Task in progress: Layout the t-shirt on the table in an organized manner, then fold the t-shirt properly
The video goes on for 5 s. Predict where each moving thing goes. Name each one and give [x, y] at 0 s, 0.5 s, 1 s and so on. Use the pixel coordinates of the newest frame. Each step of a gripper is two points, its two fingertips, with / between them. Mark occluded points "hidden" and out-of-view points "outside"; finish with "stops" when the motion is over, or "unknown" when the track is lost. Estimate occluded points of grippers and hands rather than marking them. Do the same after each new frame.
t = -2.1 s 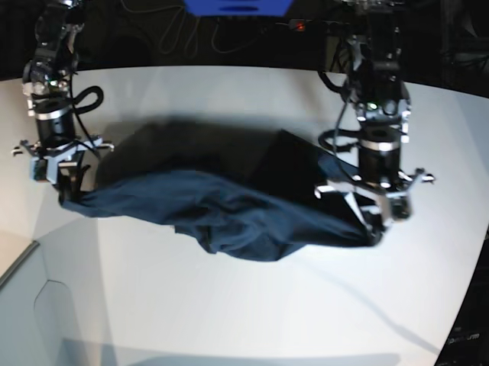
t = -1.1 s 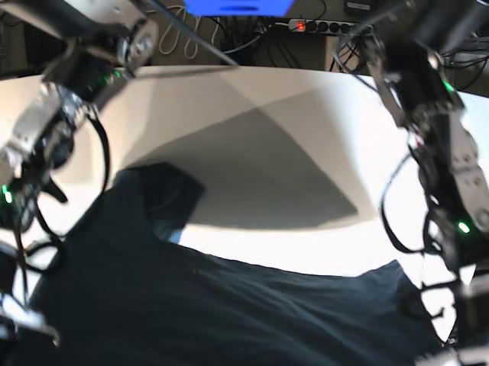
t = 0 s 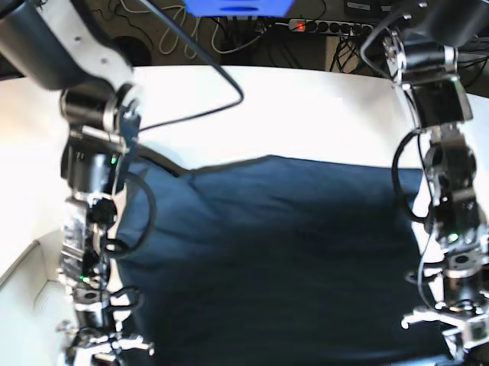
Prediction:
dark blue t-shirt: [271, 263] [258, 244] [258, 245] [258, 246] [258, 246] [260, 244] [262, 242] [259, 232] [255, 213] [256, 202] [257, 201]
robot's left gripper: [461, 354]/[460, 355] [444, 317]/[420, 323] [431, 261]/[408, 266] [436, 179]/[413, 186] [432, 188]/[407, 197] [415, 193]/[415, 193] [417, 191]/[417, 191] [432, 193]/[431, 193] [437, 162]/[437, 162] [447, 148]/[442, 151] [437, 145]/[416, 156]
robot's right gripper: outside [127, 361]/[105, 355] [117, 287]/[95, 283] [113, 188]/[90, 187] [100, 149]/[77, 148] [121, 163]/[97, 163] [150, 182]/[122, 184] [123, 173]/[122, 173] [112, 132]/[111, 133] [115, 122]/[92, 127] [85, 125]/[58, 124]

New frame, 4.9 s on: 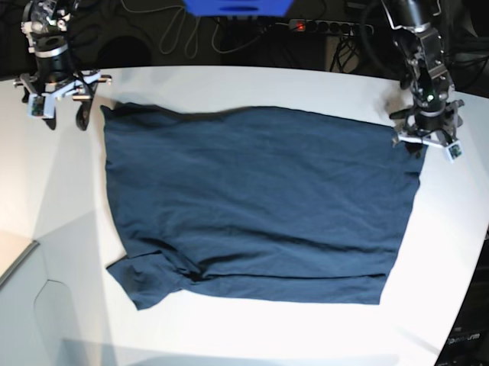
dark blue t-shirt: [256, 202] [259, 199] [272, 188] [281, 181] [281, 181] [269, 202] [252, 255] [233, 303] [225, 347] [168, 355] [225, 278]
robot's left gripper: [439, 140]/[418, 153] [425, 143]/[424, 144] [450, 138]/[449, 139] [448, 134]/[447, 135] [449, 136]/[448, 137] [465, 167]/[464, 167] [484, 282]/[482, 283] outside outside outside [425, 283]/[424, 284]
robot's right gripper: [84, 127]/[58, 126] [100, 128]/[73, 129] [120, 137]/[91, 140] [138, 109]/[109, 114] [154, 105]/[126, 110] [123, 127]/[122, 127] [67, 243]/[67, 244] [42, 345]/[41, 345] outside outside [73, 250]/[72, 250]

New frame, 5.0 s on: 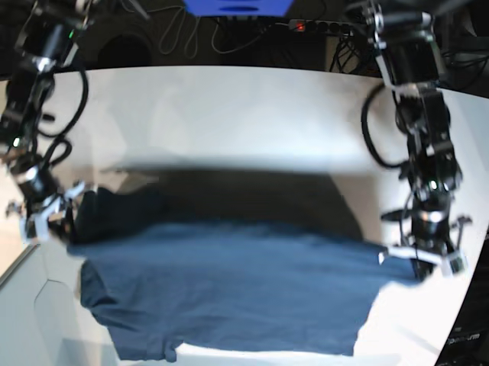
dark blue t-shirt: [225, 278] [235, 233] [241, 219] [241, 216] [241, 216] [241, 215] [239, 217] [240, 211] [274, 198] [260, 206] [247, 243]
robot's left gripper: [425, 283]/[424, 284] [424, 192]/[422, 193] [426, 166]/[425, 167] [427, 165]/[425, 166] [426, 165]/[425, 166] [426, 165]/[425, 166] [438, 172]/[436, 172] [461, 179]/[459, 180] outside outside [472, 314]/[470, 314]
robot's right gripper: [73, 250]/[72, 250] [87, 159]/[86, 160] [99, 161]/[89, 163] [95, 131]/[68, 135] [105, 123]/[79, 125] [110, 108]/[108, 108] [86, 111]/[85, 111] [36, 136]/[34, 136] [111, 122]/[109, 123] [114, 160]/[112, 161] [59, 266]/[57, 266]

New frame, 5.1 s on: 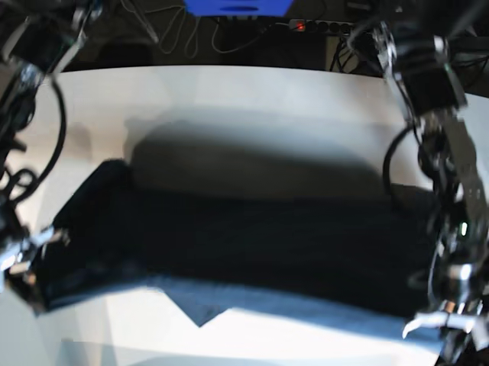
dark blue t-shirt: [244, 255] [208, 314] [178, 338] [211, 310] [222, 253] [234, 199] [245, 186] [248, 197] [248, 207] [248, 211] [248, 214]
robot's left gripper: [458, 345]/[457, 346] outside outside [406, 338]/[404, 338] [452, 213]/[451, 214] [455, 172]/[454, 173] [461, 139]/[460, 140] [464, 134]/[463, 134] [470, 146]/[469, 147] [468, 160]/[467, 161] [463, 193]/[462, 194]
robot's right gripper: [46, 301]/[44, 301] outside outside [11, 292]/[10, 292] [26, 174]/[24, 174] [49, 128]/[48, 128] [80, 97]/[78, 97] [95, 122]/[93, 123] [93, 193]/[91, 193] [99, 217]/[97, 218] [108, 223]/[106, 223]

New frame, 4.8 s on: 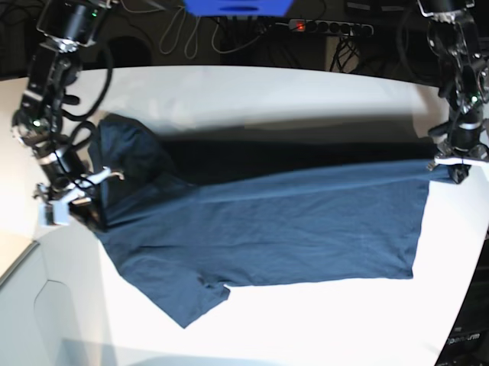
dark blue t-shirt: [248, 213] [249, 214] [249, 215] [249, 215] [249, 215] [249, 215] [254, 214] [260, 213] [261, 211] stops
robot's left gripper: [460, 178]/[458, 179] [449, 205]/[448, 206] [445, 221]/[443, 222] [452, 199]/[425, 213] [438, 161]/[412, 175] [429, 174]/[422, 177] [429, 176]/[428, 176] [447, 175]/[446, 176] [448, 173]/[447, 174] [447, 170]/[446, 170] [447, 168]/[446, 168]
robot's right gripper: [101, 229]/[99, 229] [109, 221]/[107, 221] [111, 225]/[109, 225] [101, 217]/[77, 220] [115, 166]/[91, 170] [128, 146]/[105, 151] [112, 148]/[109, 149] [101, 172]/[100, 173] [117, 156]/[112, 158] [108, 148]/[83, 153] [124, 134]/[103, 138]

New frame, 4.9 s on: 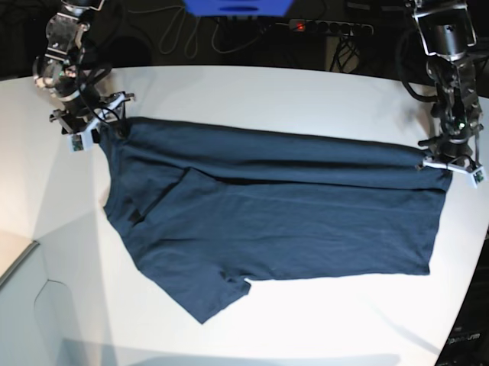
dark blue t-shirt: [262, 210] [260, 208] [253, 239] [251, 223] [256, 184] [257, 167] [258, 163] stops
robot's left gripper: [447, 170]/[446, 170] [449, 169]/[448, 170] [457, 255]/[456, 256] [460, 194]/[459, 195] [455, 136]/[454, 137] [447, 113]/[447, 114] [471, 118]/[451, 136] [487, 165]/[464, 188] [481, 195]/[458, 216] [460, 206]/[435, 223] [450, 214]/[423, 226]
robot's right gripper: [123, 134]/[99, 139] [107, 138]/[104, 139] [78, 233]/[74, 234] [84, 171]/[80, 172] [93, 109]/[89, 110] [98, 96]/[90, 98] [93, 114]/[72, 119] [113, 196]/[88, 200] [144, 232]/[122, 236] [153, 225]/[132, 227] [157, 222]/[147, 224]

